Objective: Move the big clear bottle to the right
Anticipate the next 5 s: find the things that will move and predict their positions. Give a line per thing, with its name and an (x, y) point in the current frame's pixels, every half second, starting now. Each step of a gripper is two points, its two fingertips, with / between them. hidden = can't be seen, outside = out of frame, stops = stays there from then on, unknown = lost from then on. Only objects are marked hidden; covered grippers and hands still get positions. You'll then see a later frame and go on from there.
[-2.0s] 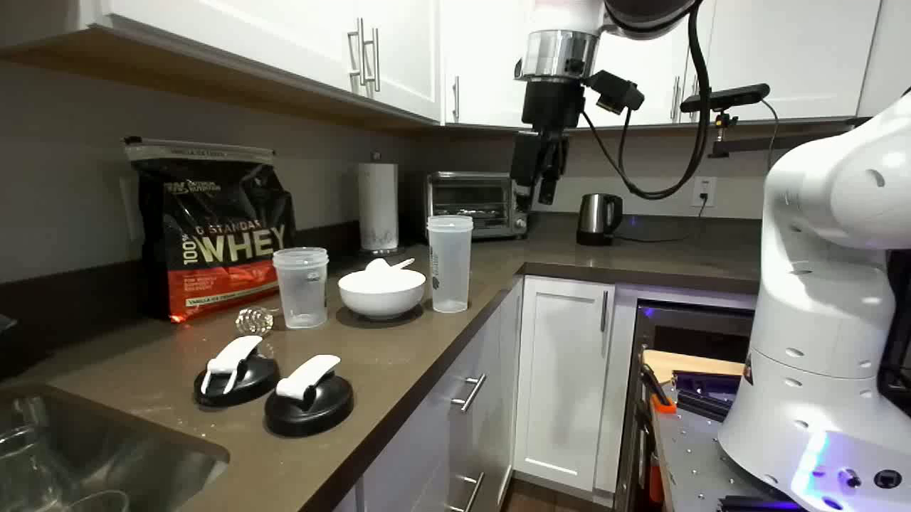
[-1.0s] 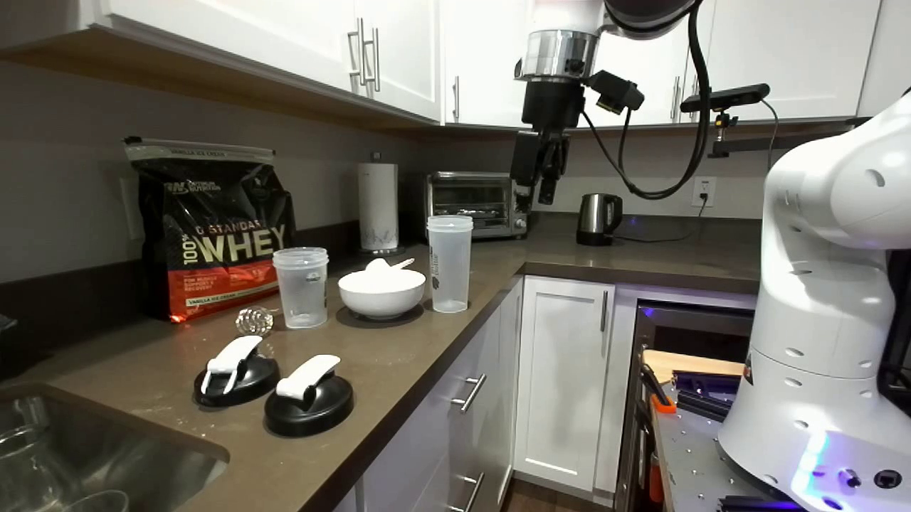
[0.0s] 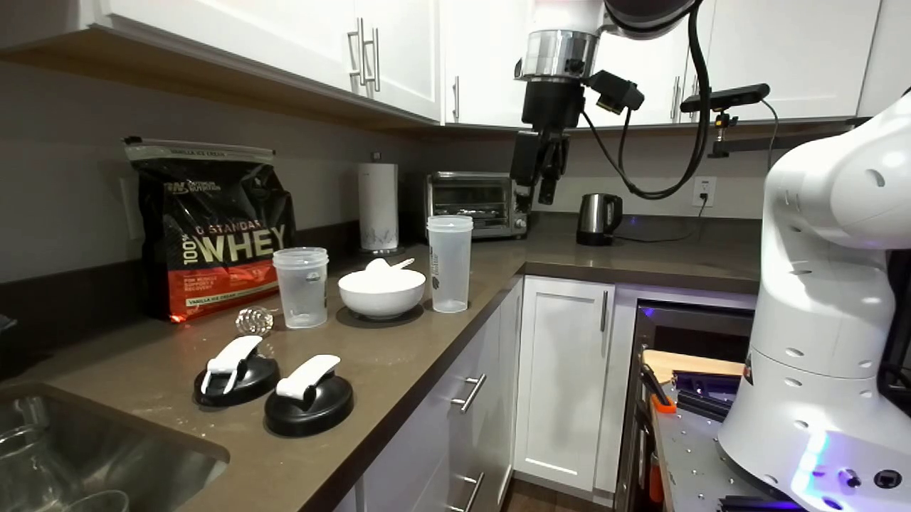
big clear shaker bottle: (450, 263) (450, 263) (450, 263) (450, 263) (450, 263) (450, 263) (450, 263) (450, 263) (451, 265) (456, 254) (458, 246)
gripper: (545, 204)/(523, 213) (529, 194)/(501, 199) (506, 184)/(474, 188) (481, 191)/(447, 195) (463, 202)/(428, 206) (450, 208)/(418, 212) (445, 219)/(415, 224) (442, 234)/(425, 237) (439, 239)/(436, 239) (443, 230)/(441, 230) (447, 223)/(444, 224)

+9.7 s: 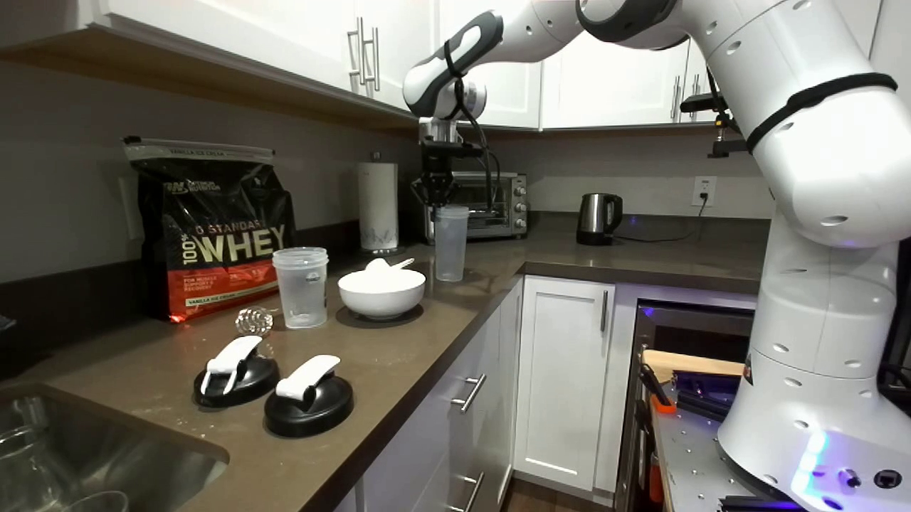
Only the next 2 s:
gripper: (438, 222)/(435, 222) (443, 222)/(428, 223) (451, 213)/(421, 213) (460, 202)/(427, 201) (472, 190)/(439, 190)

